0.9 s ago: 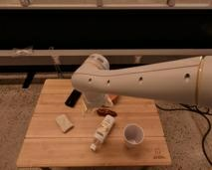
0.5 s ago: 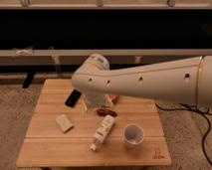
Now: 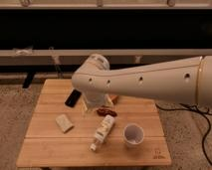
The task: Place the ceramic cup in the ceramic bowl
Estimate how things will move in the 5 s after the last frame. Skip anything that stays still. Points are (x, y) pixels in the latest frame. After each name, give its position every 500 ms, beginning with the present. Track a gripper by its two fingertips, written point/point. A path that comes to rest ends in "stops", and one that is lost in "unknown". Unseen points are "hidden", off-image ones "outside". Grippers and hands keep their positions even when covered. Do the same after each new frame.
robot's right gripper: (86, 116)/(110, 105) (86, 116)/(110, 105) (86, 116)/(110, 105) (86, 116)/(110, 105) (86, 116)/(110, 105) (88, 118)/(113, 108) (96, 127)/(122, 120) (101, 136)/(126, 133) (105, 140)/(131, 139) (113, 139)/(128, 138) (123, 135)/(125, 136)

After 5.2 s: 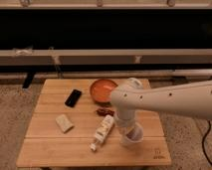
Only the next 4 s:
white cup: (132, 134) (127, 116) (122, 106) (116, 93) (109, 86) (108, 84) (108, 86) (106, 90) (105, 90)
robot's right gripper: (123, 132)/(125, 132) (117, 114)/(119, 114) (115, 105)/(116, 105) (107, 94)/(108, 93) (101, 88)/(102, 87) (97, 89)/(106, 82) (94, 92)/(110, 78) stops

